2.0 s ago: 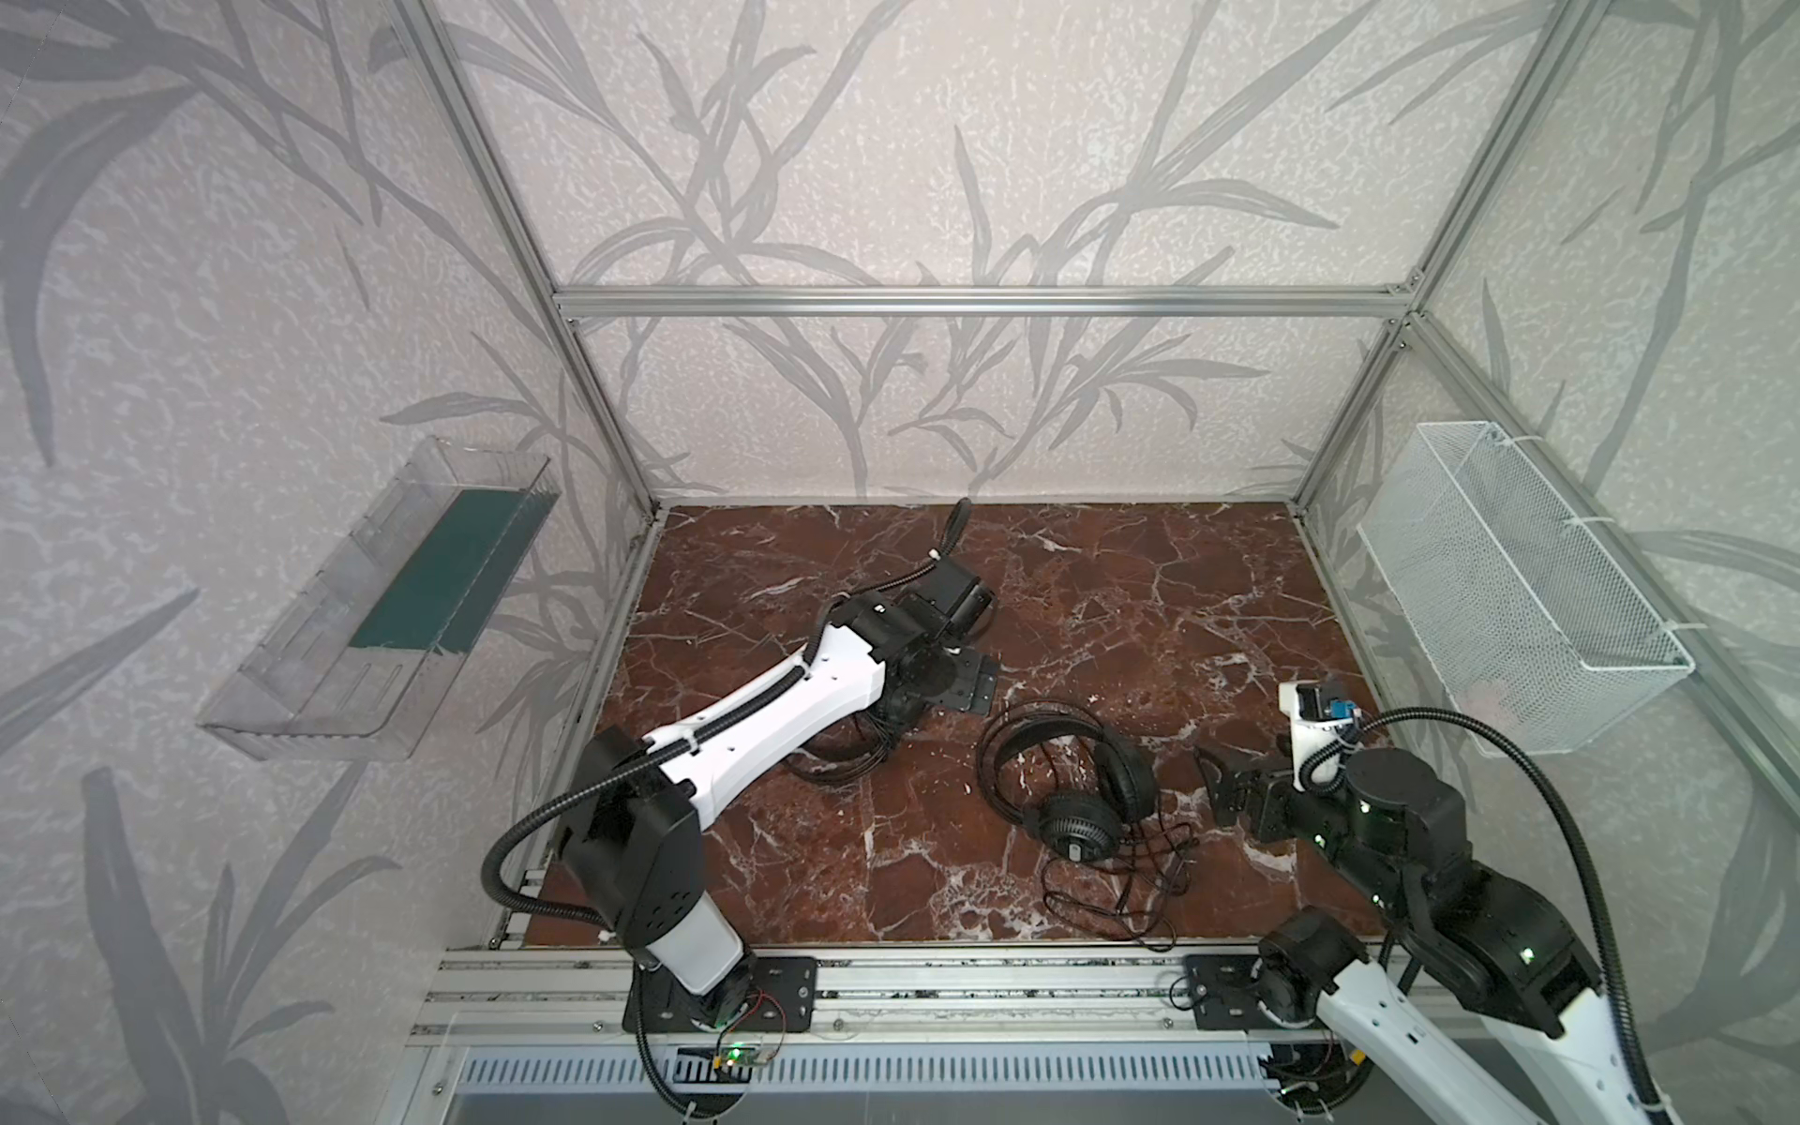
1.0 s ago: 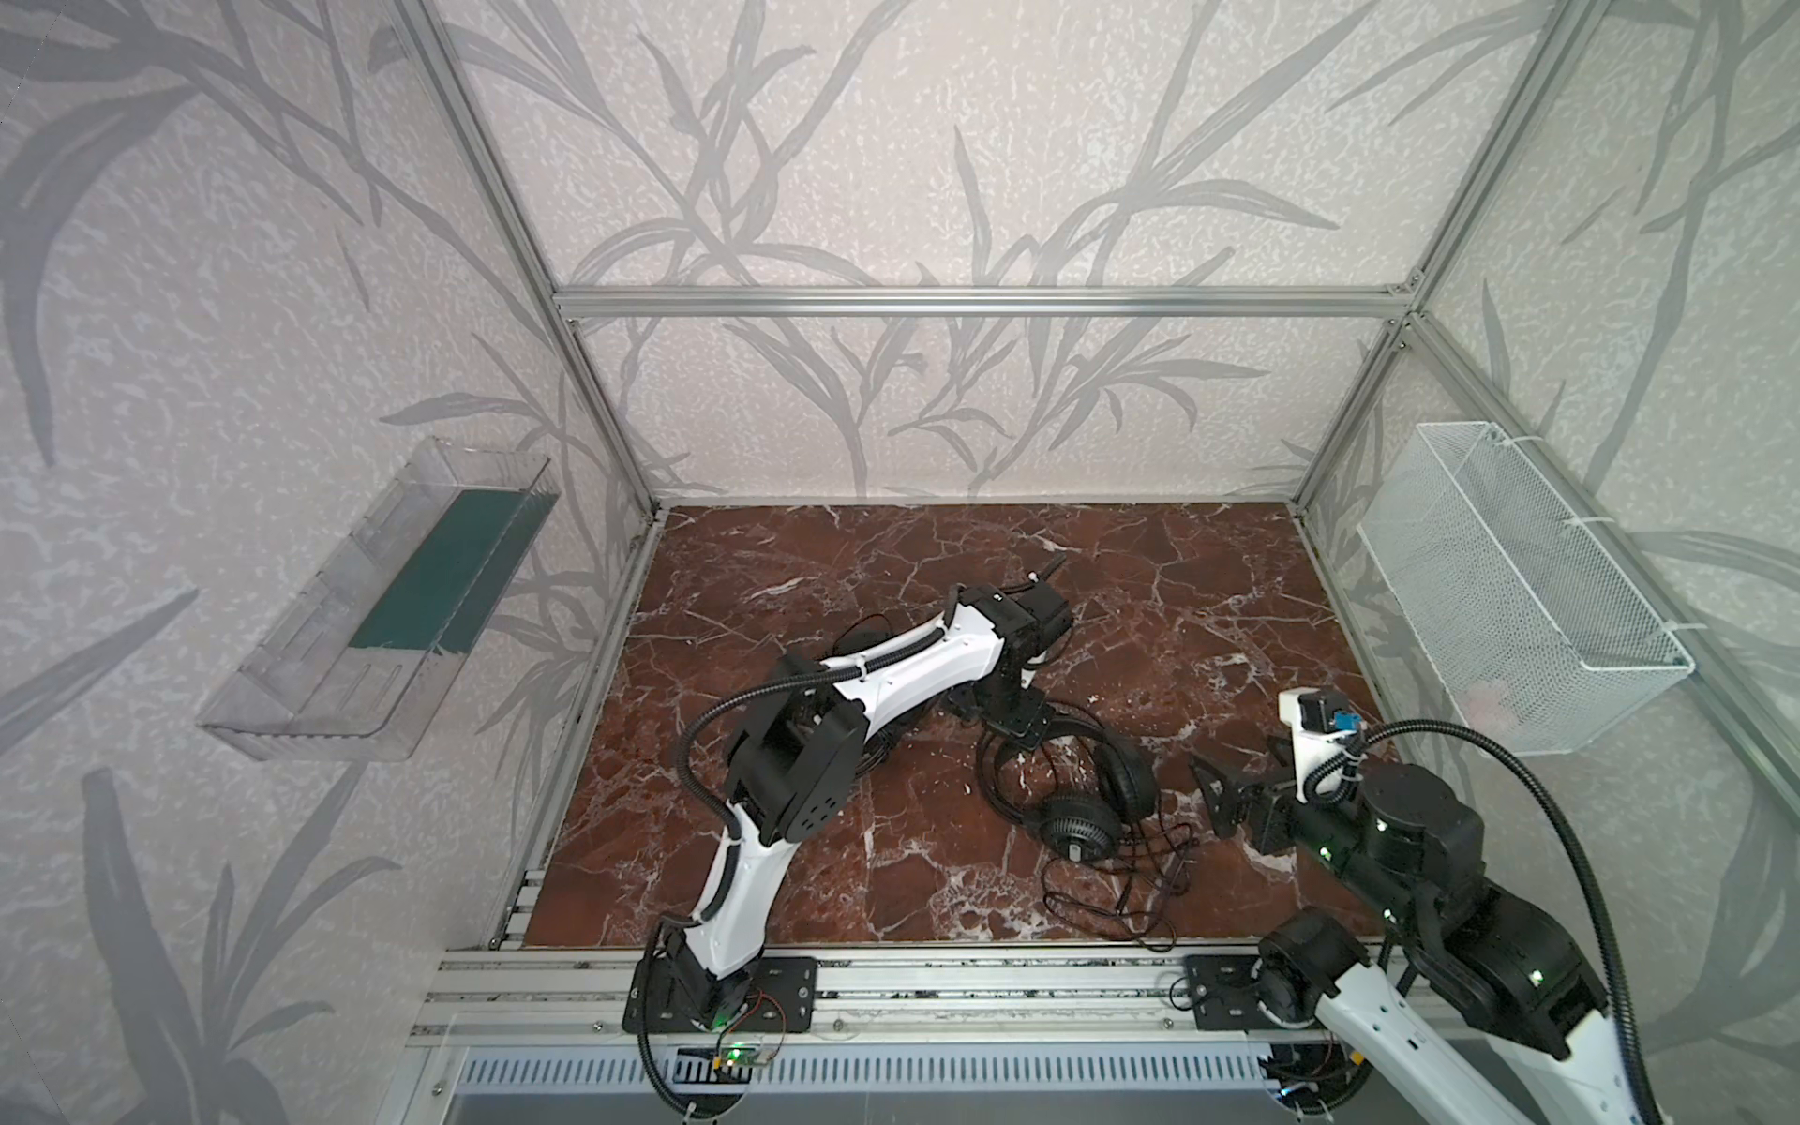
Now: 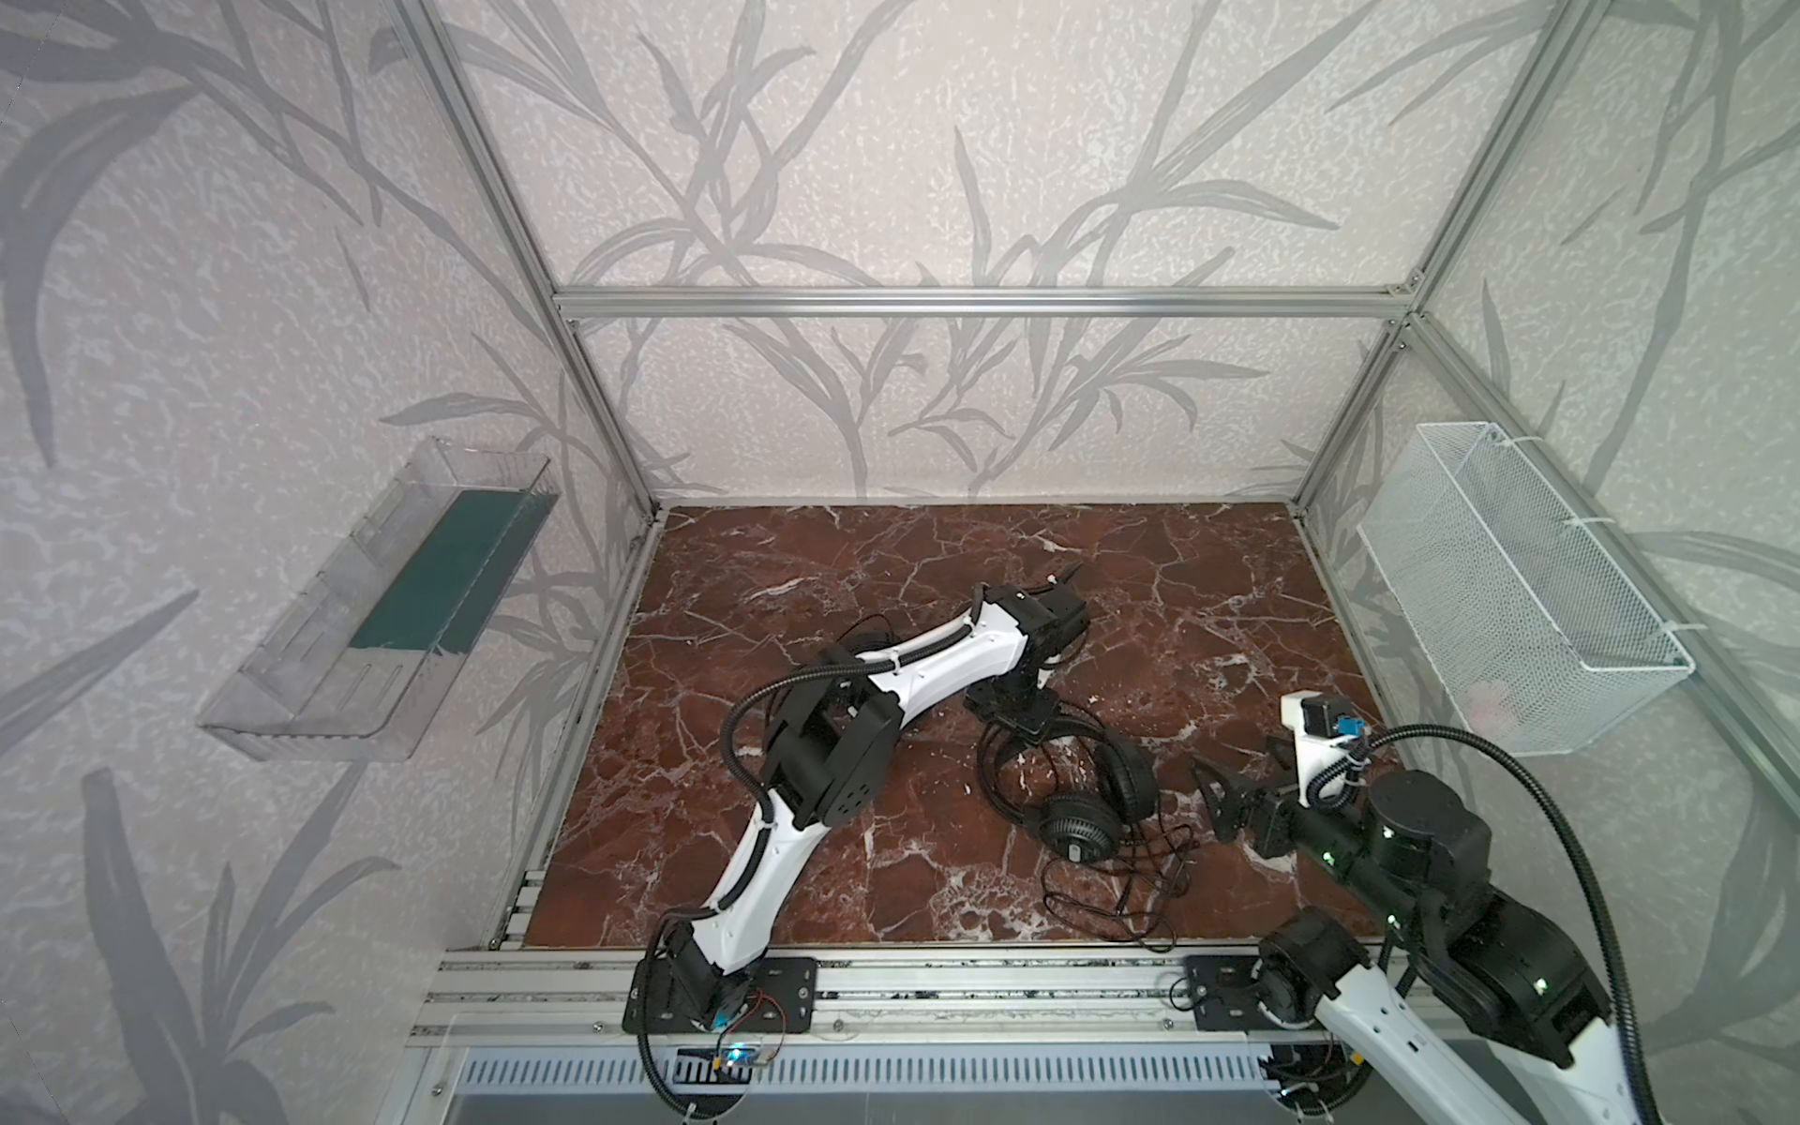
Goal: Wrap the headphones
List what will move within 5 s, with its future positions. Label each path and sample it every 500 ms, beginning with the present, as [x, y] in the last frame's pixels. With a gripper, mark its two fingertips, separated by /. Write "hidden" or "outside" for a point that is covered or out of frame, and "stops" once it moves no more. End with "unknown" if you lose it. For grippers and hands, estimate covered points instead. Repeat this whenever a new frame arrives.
black wired headphones with microphone: [1074, 787] [1074, 787] [1076, 787] [1066, 782] [1063, 779] [1049, 765] [1053, 759] [1059, 749] [1052, 751] [1043, 751] [1039, 733]
left gripper: [1035, 723]/[1010, 737] [1032, 720]/[1012, 734] [1026, 718]/[1015, 728] [1015, 712]/[1007, 720] [1012, 703]/[1004, 712] [996, 697]/[987, 706] [986, 695]/[977, 704] [974, 703]/[967, 712] [960, 721]/[955, 730] [953, 725]/[947, 733] [947, 706]/[942, 715]

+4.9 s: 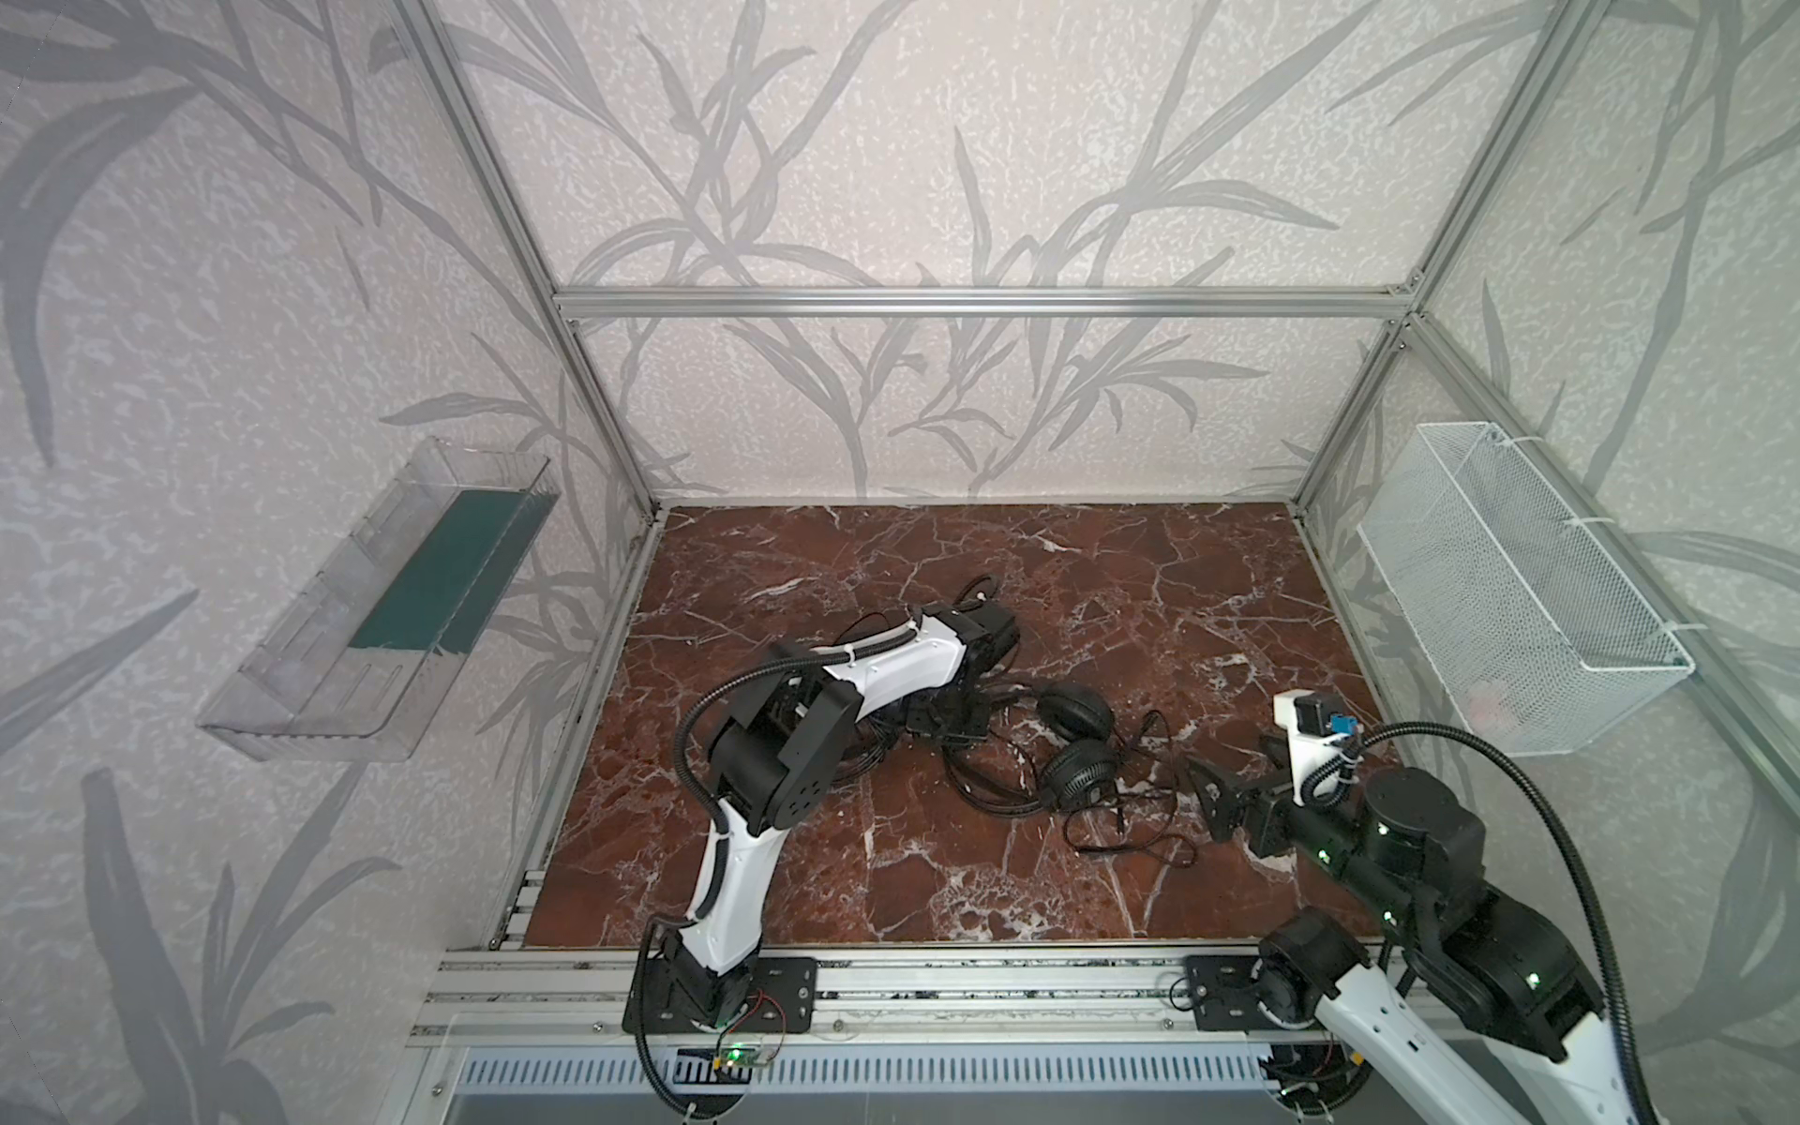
black wired headphones with microphone: [1041, 751] [1035, 659] [1006, 608] [963, 607] [939, 612] [921, 606] [898, 581] [869, 553] [839, 534] [831, 529] [822, 505]
left gripper: [951, 723]/[945, 731] [934, 640]/[930, 652] [887, 600]/[886, 614] [829, 608]/[829, 622] [807, 615]/[807, 629] [793, 611]/[793, 625] [769, 597]/[771, 612] [735, 584]/[738, 598] [696, 577]/[699, 591] [698, 568]/[700, 582] [726, 528]/[726, 540]
right gripper: [1187, 757]/[1207, 821] [1181, 751]/[1201, 816] [1186, 712]/[1173, 767] [1190, 664]/[1138, 707] [1176, 658]/[1128, 702] [1164, 656]/[1114, 693] [1096, 699]/[1066, 726] [1052, 739]/[1039, 757] [1063, 750]/[1054, 766] [1075, 745]/[1073, 754] [1135, 787]/[1134, 796]

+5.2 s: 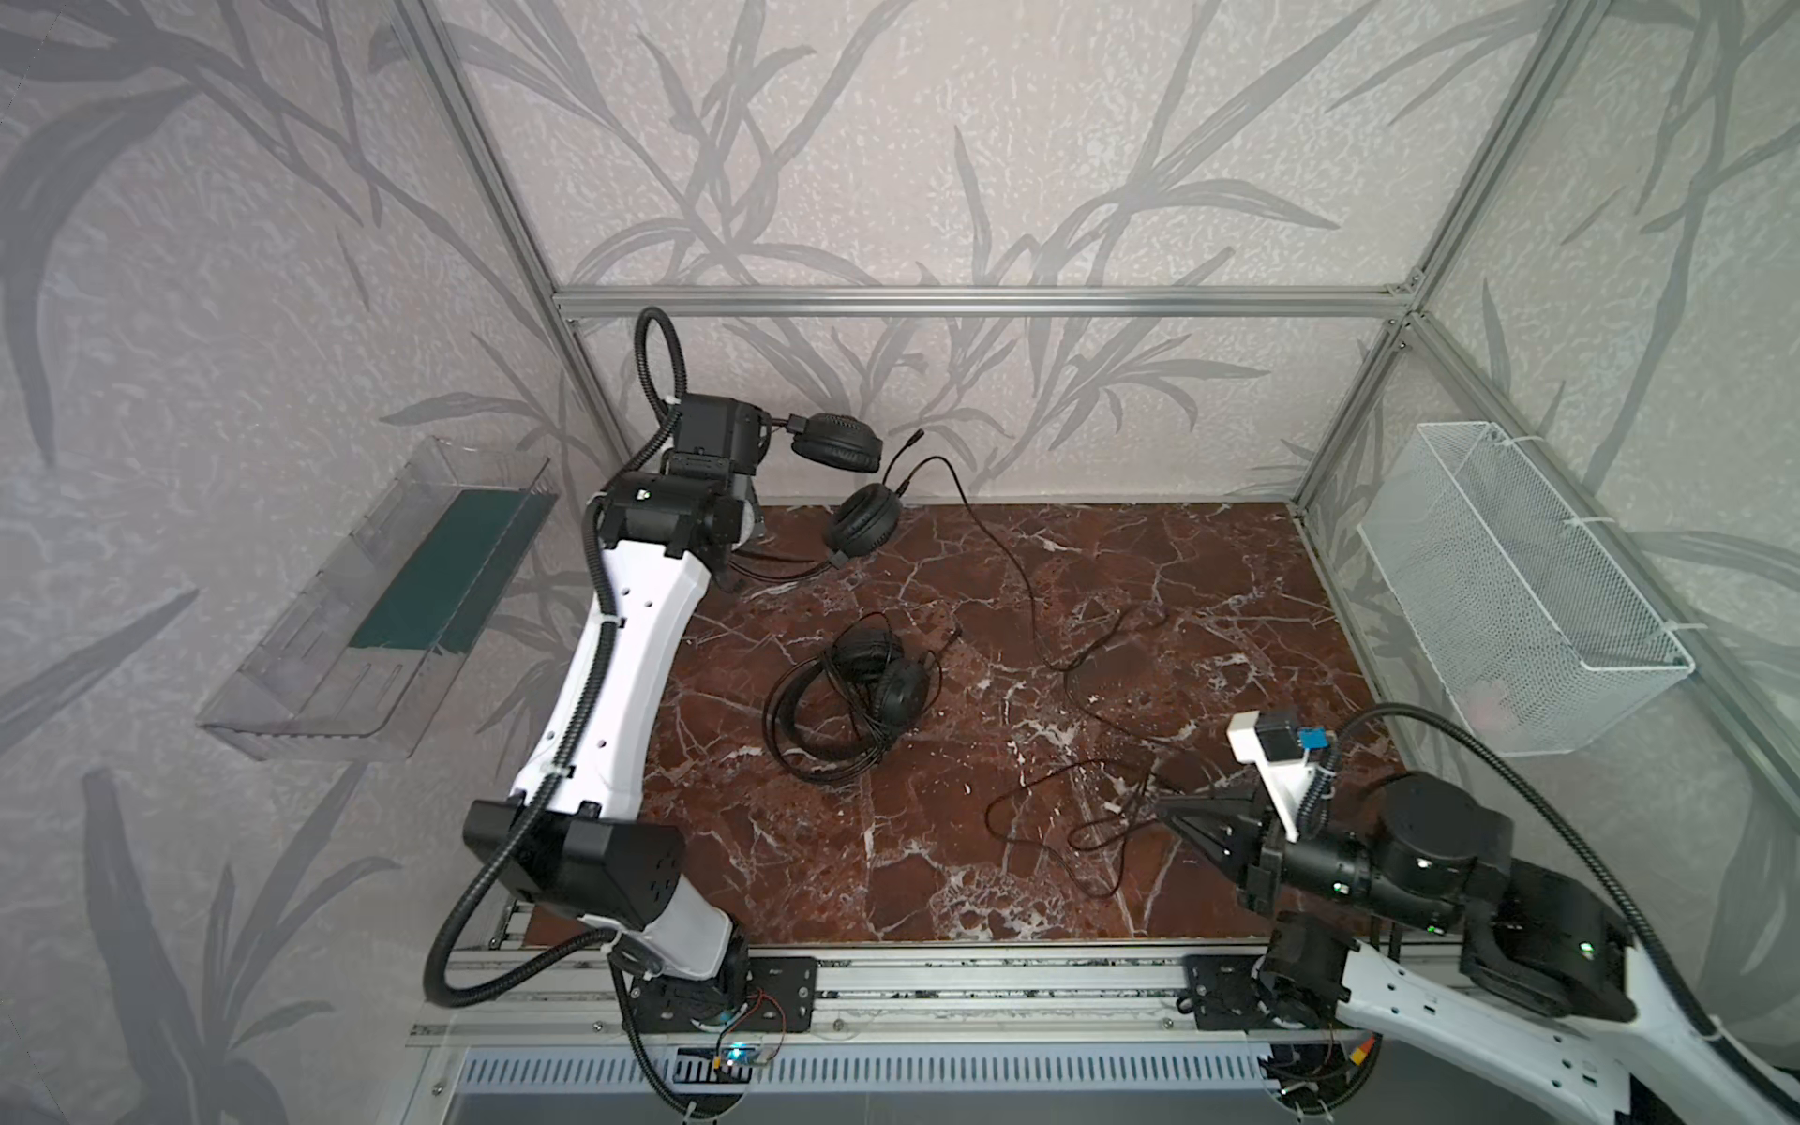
black wired headphones with microphone: [818, 495] [796, 484] [853, 507] [911, 531] [979, 619] [1007, 671] [998, 734] [989, 804] [989, 853] [997, 863] [989, 849]
left gripper: [737, 512]/[737, 523] [720, 498]/[720, 509] [776, 512]/[775, 523] [832, 526]/[830, 537] [897, 596]/[894, 607] [925, 644]/[920, 655] [912, 695]/[905, 706] [895, 748]/[887, 759] [889, 780]/[880, 791] stops
right gripper: [1159, 804]/[1159, 813] [1381, 782]/[1381, 793] [1322, 768]/[1322, 779] [1264, 754]/[1264, 765] [1207, 717]/[1207, 728] [1149, 663]/[1149, 674] [1149, 615]/[1148, 626] [1140, 544]/[1136, 556] [1104, 443]/[1099, 454] [1095, 411]/[1090, 420] [1111, 407]/[1106, 417]

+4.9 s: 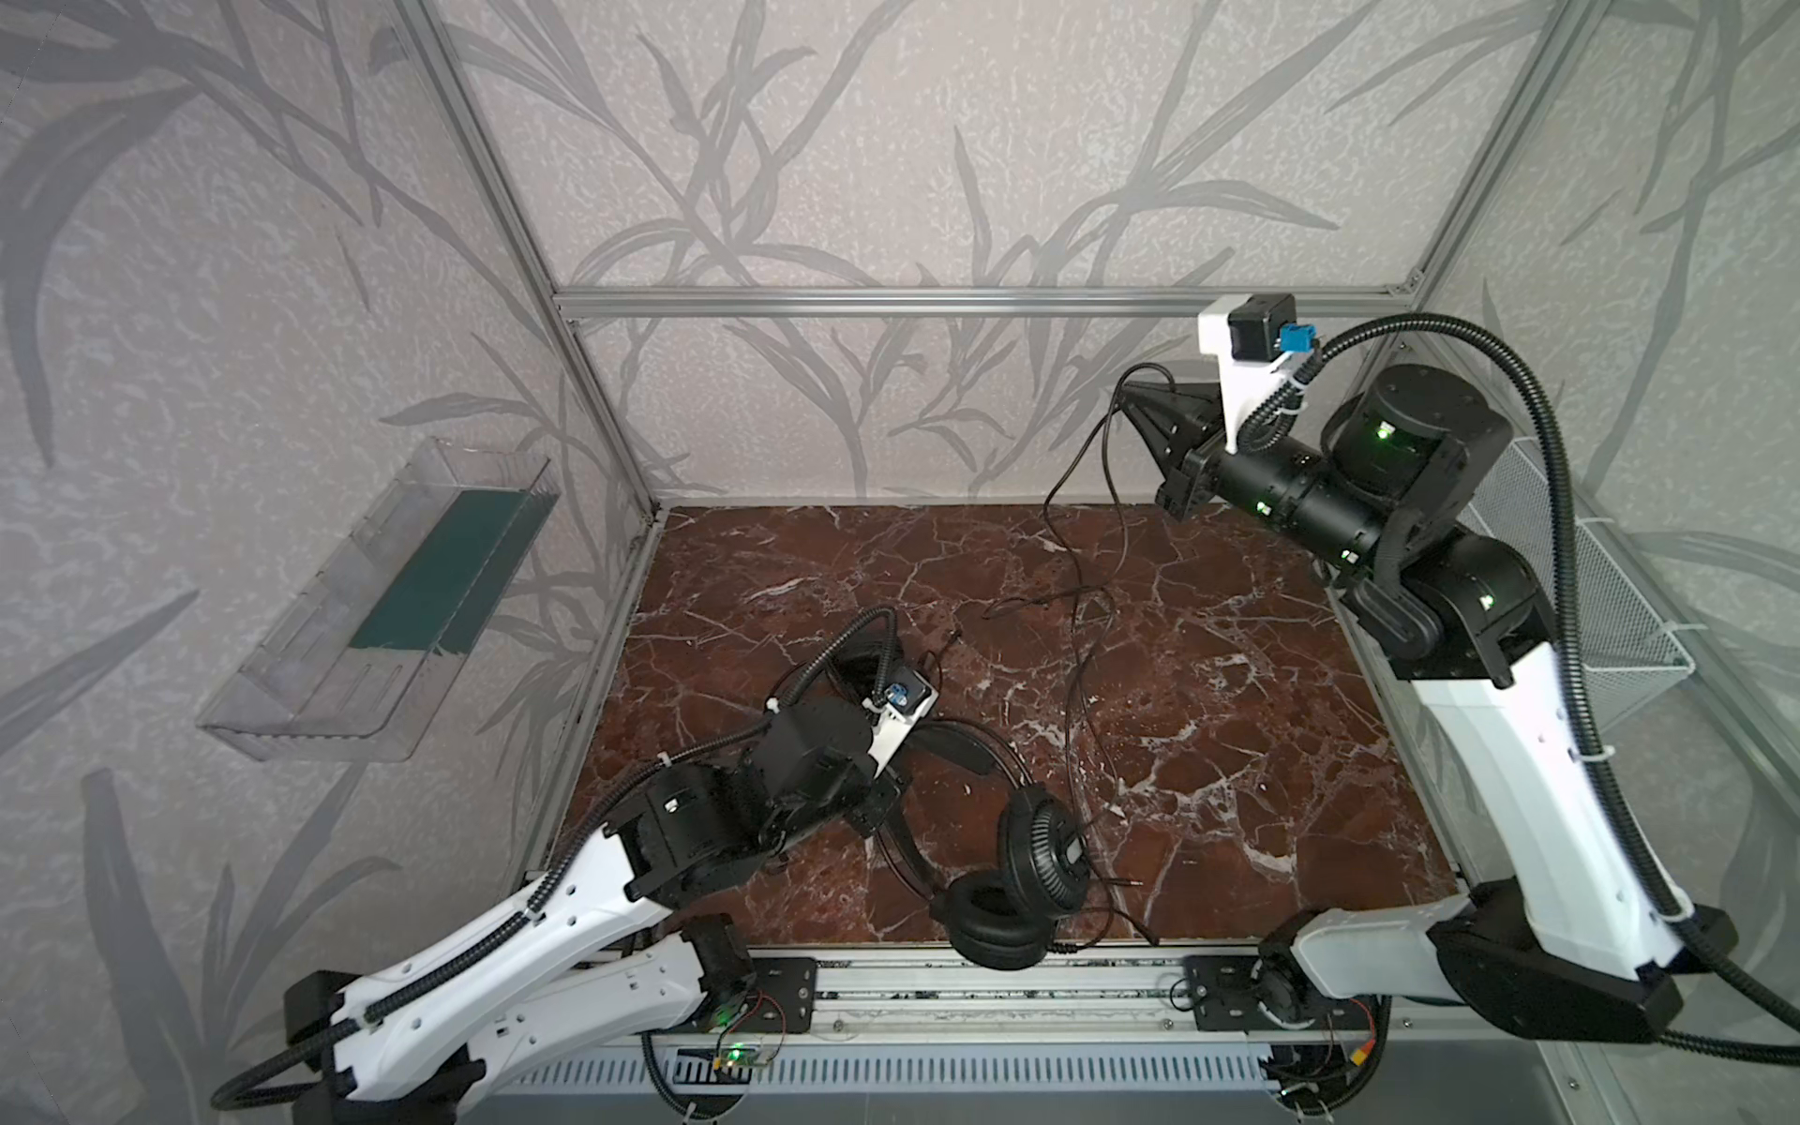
black wired headphones with microphone: [993, 849] [985, 847] [987, 844] [999, 792] [962, 698] [937, 655] [942, 664] [942, 664] [942, 670] [952, 699] [942, 692]
left gripper: [897, 779]/[889, 790] [880, 768]/[872, 780] [869, 742]/[861, 757] [873, 716]/[867, 730] [826, 677]/[822, 691] [796, 661]/[793, 675] [802, 667]/[799, 681] [804, 667]/[801, 681] [807, 673]/[804, 687] [825, 699]/[822, 713] [799, 691]/[797, 705]
right gripper: [1122, 388]/[1117, 399] [1073, 462]/[1069, 472] [1029, 517]/[1027, 529] [1033, 590]/[1033, 603] [1075, 658]/[1075, 677] [1095, 692]/[1087, 722] [1083, 706]/[1060, 748] [1087, 706]/[1070, 744] [1092, 689]/[1089, 697] [1157, 610]/[1151, 619] [1189, 622]/[1178, 641]

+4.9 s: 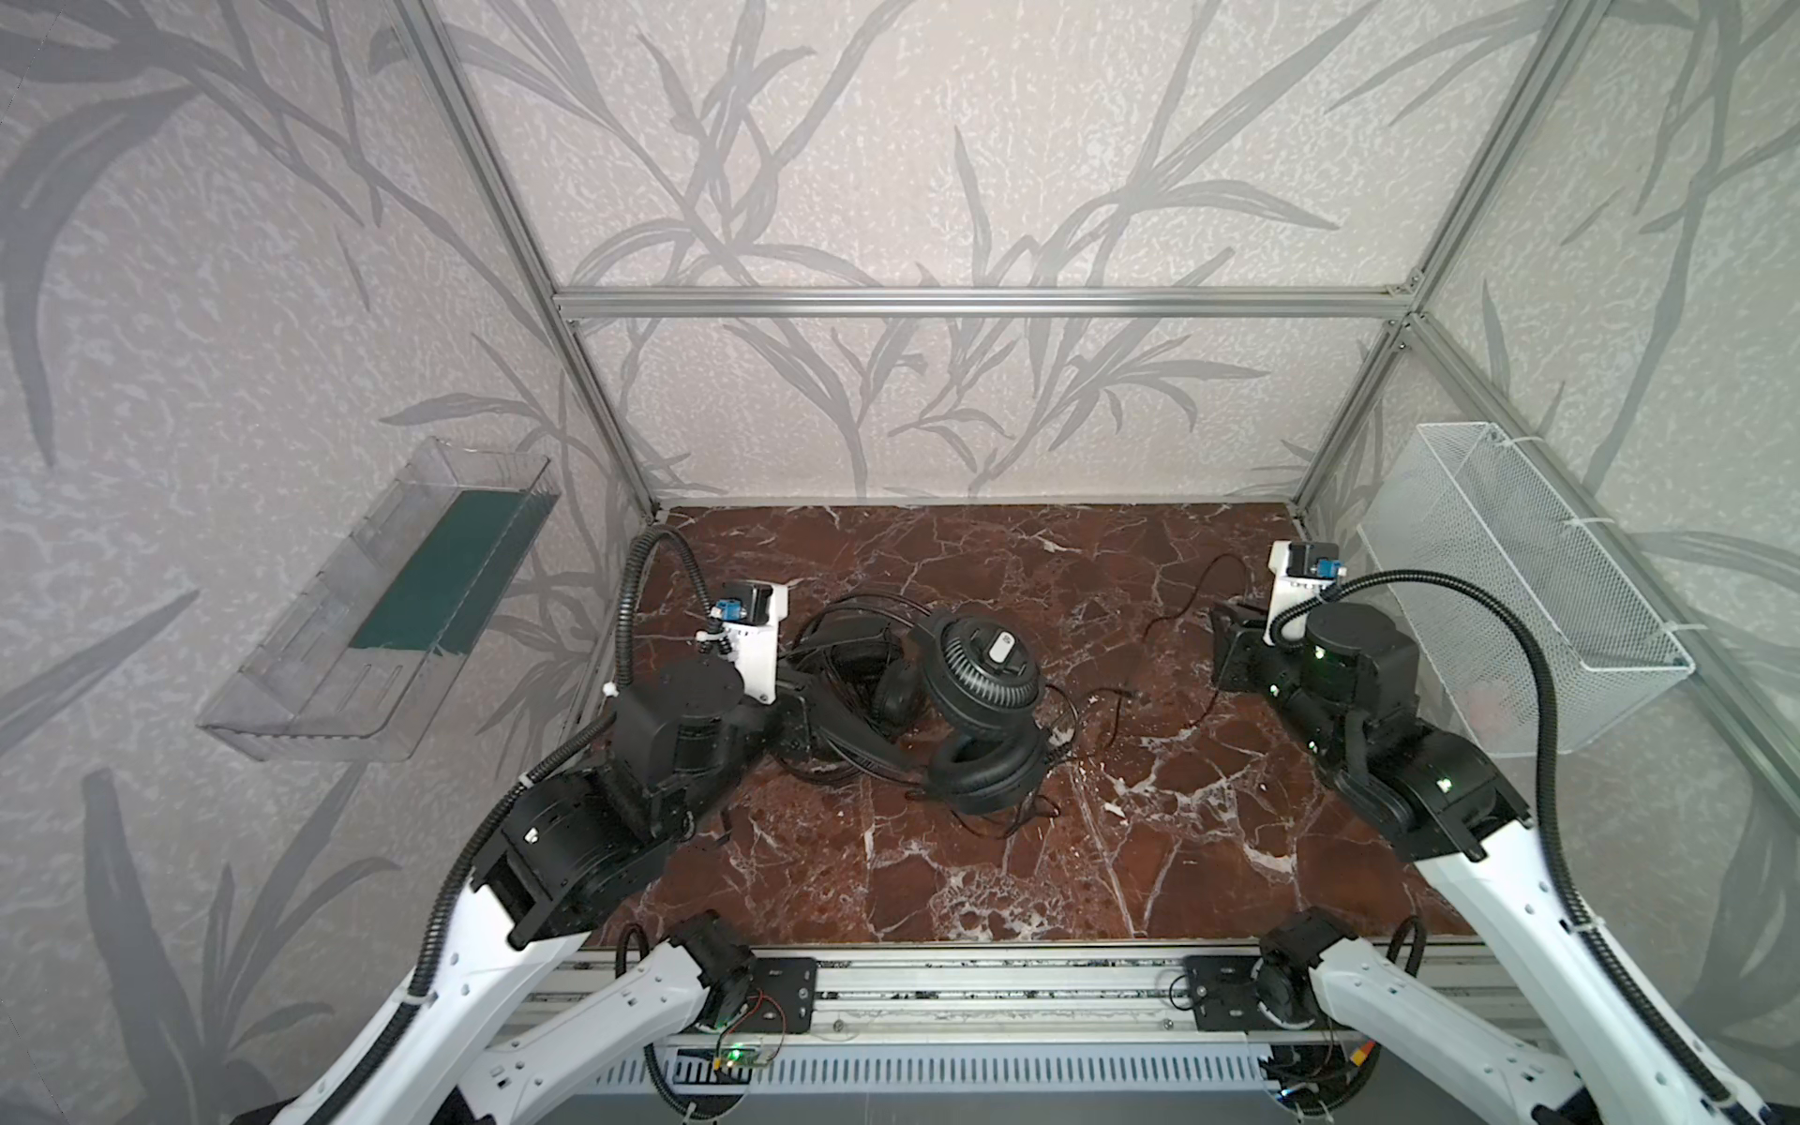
black wired headphones with microphone: [948, 706] [920, 636] [922, 616] [907, 584] [892, 553] [885, 548] [883, 558] [883, 548] [883, 548] [878, 545] [838, 521]
left gripper: [807, 703]/[804, 717] [768, 644]/[765, 658] [782, 641]/[779, 655] [770, 622]/[771, 637] [759, 604]/[763, 618] [763, 600]/[769, 613] [776, 605]/[782, 616] [776, 607]/[782, 619] [776, 607]/[782, 619] [773, 604]/[778, 615] [746, 577]/[752, 589]
right gripper: [1215, 607]/[1212, 619] [1083, 681]/[1041, 728] [998, 726]/[979, 748] [1008, 754]/[994, 772] [1017, 782]/[1009, 795] [1028, 800]/[1020, 832] [1041, 807]/[1026, 864] [1042, 787]/[1015, 831] [974, 730]/[960, 748] [962, 732]/[954, 743] [987, 818]/[983, 829]

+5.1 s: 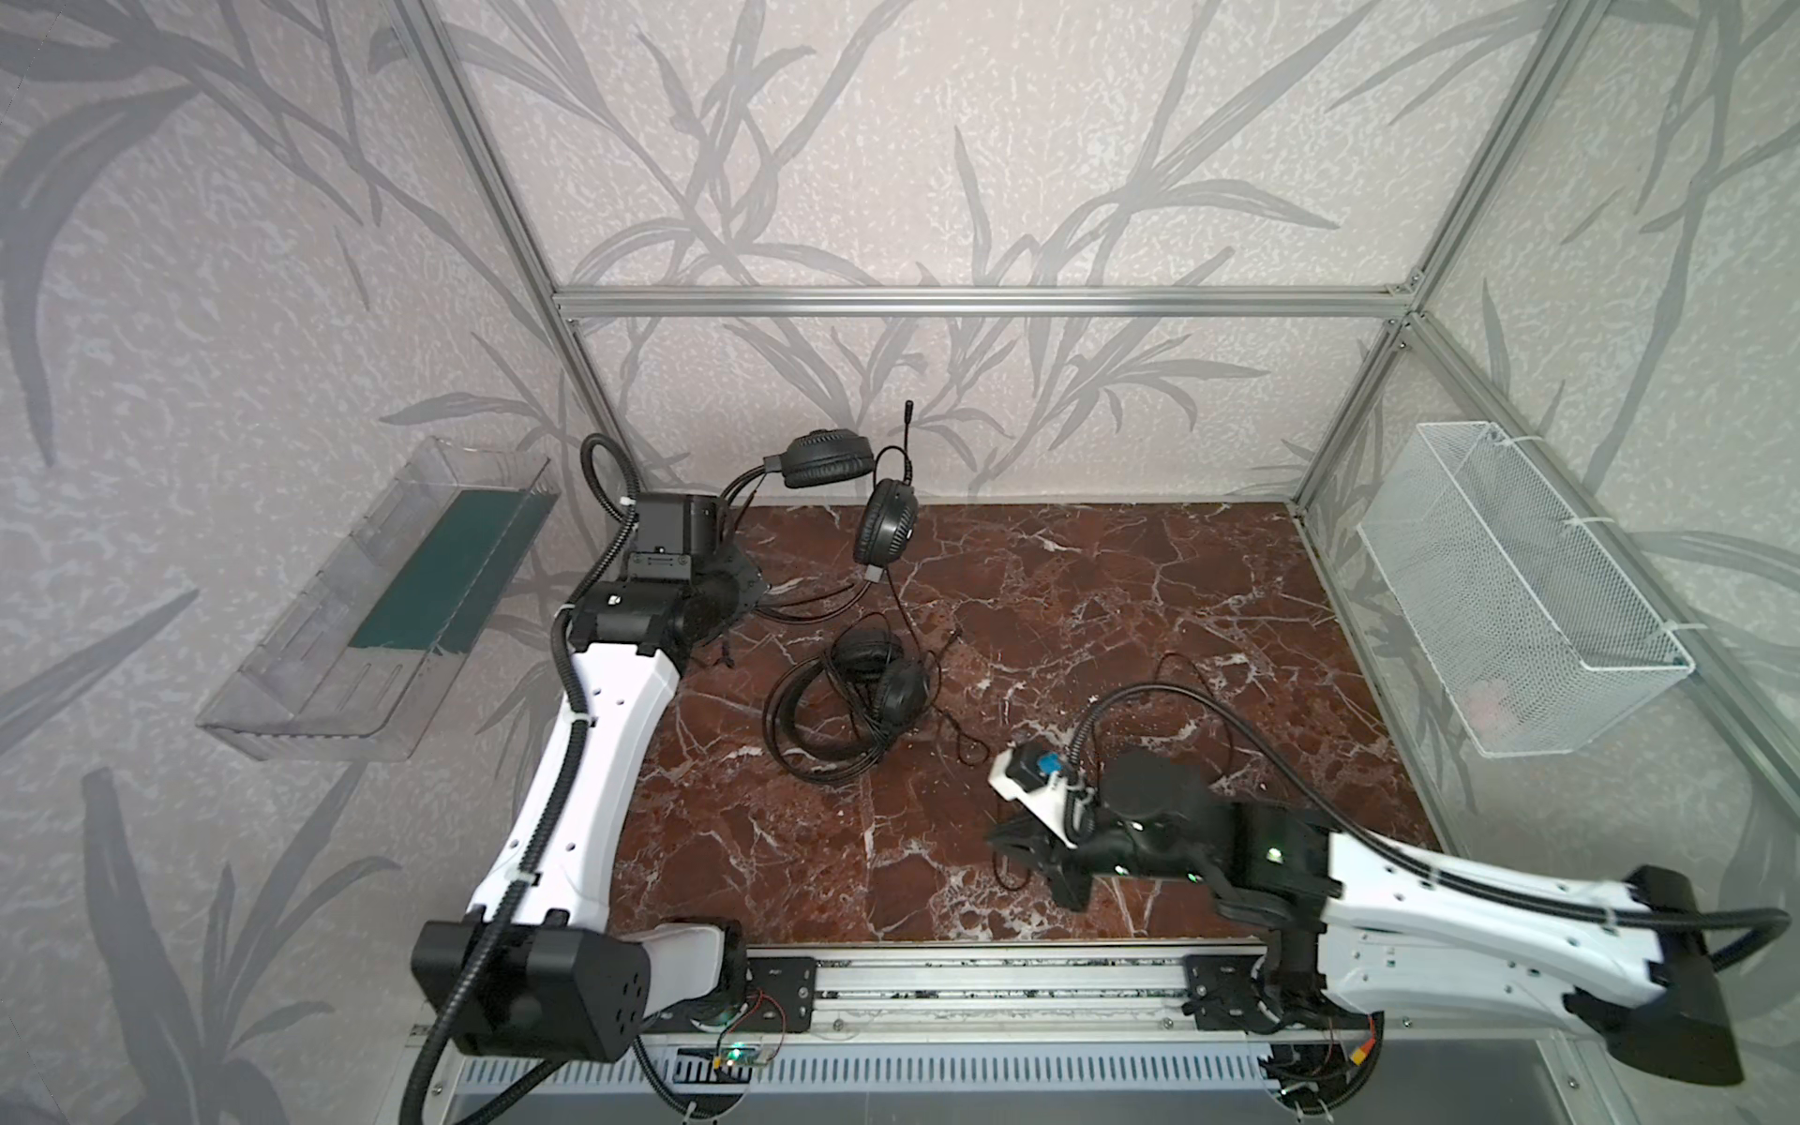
black wired headphones with microphone: [832, 517] [830, 515] [866, 536] [945, 571] [1024, 707] [1043, 874] [1019, 876] [993, 865] [980, 876] [993, 928] [1017, 948]
left gripper: [742, 574]/[748, 585] [750, 545]/[753, 556] [790, 545]/[790, 557] [867, 567]/[867, 578] [945, 665]/[940, 676] [966, 788]/[955, 796] [940, 794]/[930, 803] [911, 792]/[902, 802] [898, 800]/[889, 811] [916, 825]/[904, 836] [928, 833]/[916, 844]
right gripper: [990, 830]/[987, 841] [1198, 814]/[1198, 822] [1141, 815]/[1141, 824] [1079, 823]/[1079, 835] [1111, 808]/[1111, 820] [1122, 752]/[1122, 763] [1123, 743]/[1123, 753] [1124, 738]/[1124, 747] [1116, 709]/[1116, 718] [1086, 637]/[1086, 648] [1048, 585]/[1046, 594]

